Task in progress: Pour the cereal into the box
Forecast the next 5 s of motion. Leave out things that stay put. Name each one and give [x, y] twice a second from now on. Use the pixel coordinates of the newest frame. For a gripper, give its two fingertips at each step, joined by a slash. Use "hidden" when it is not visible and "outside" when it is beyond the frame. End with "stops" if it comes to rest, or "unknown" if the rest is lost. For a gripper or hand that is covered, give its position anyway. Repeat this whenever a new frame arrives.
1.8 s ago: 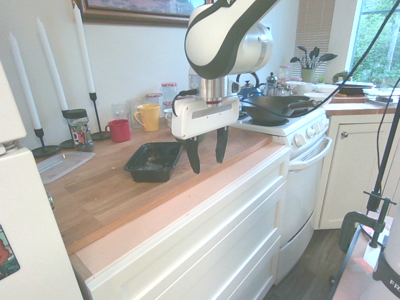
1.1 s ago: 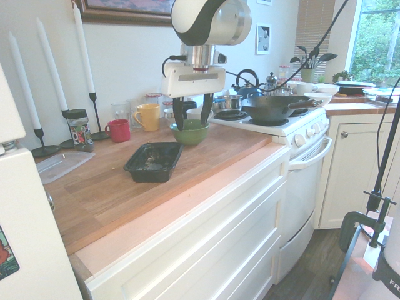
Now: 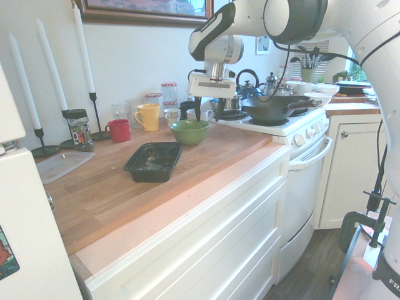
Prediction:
green bowl: [190, 132] [190, 132] [190, 132] [189, 132] [182, 133] [181, 127] [171, 110] [162, 107] [161, 116] [165, 123] [164, 126]
tan cereal: hidden hidden hidden hidden hidden hidden hidden hidden [166, 122] [169, 130] [168, 134]
robot gripper: [199, 121]/[216, 121] [197, 131]/[214, 134] [197, 132]/[210, 133] [197, 132]/[205, 133] [194, 131]/[200, 133] [194, 125]/[199, 127] [184, 106]/[189, 109] [177, 104]/[182, 104] [178, 113]/[183, 110] [180, 117]/[185, 113] [177, 117]/[181, 114]

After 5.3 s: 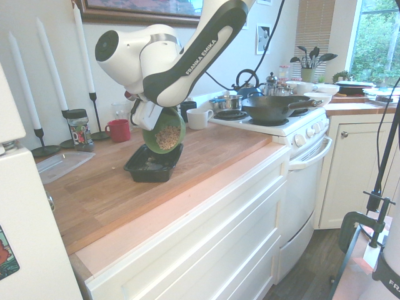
green bowl: [164, 129] [157, 129] [155, 127] [154, 123] [154, 116] [159, 109] [163, 102] [174, 104] [190, 119] [191, 128] [191, 130]
tan cereal: [168, 137] [159, 144] [155, 154] [154, 161] stops
robot gripper: [174, 119]/[179, 116] [167, 115]/[171, 112] [164, 112]/[168, 108] [163, 106]/[166, 103] [163, 101]/[167, 97] [169, 99]/[173, 96] [176, 96]/[180, 94] [187, 101]/[192, 101] [202, 116]/[208, 118] [202, 125]/[207, 127] [200, 128]/[207, 130]

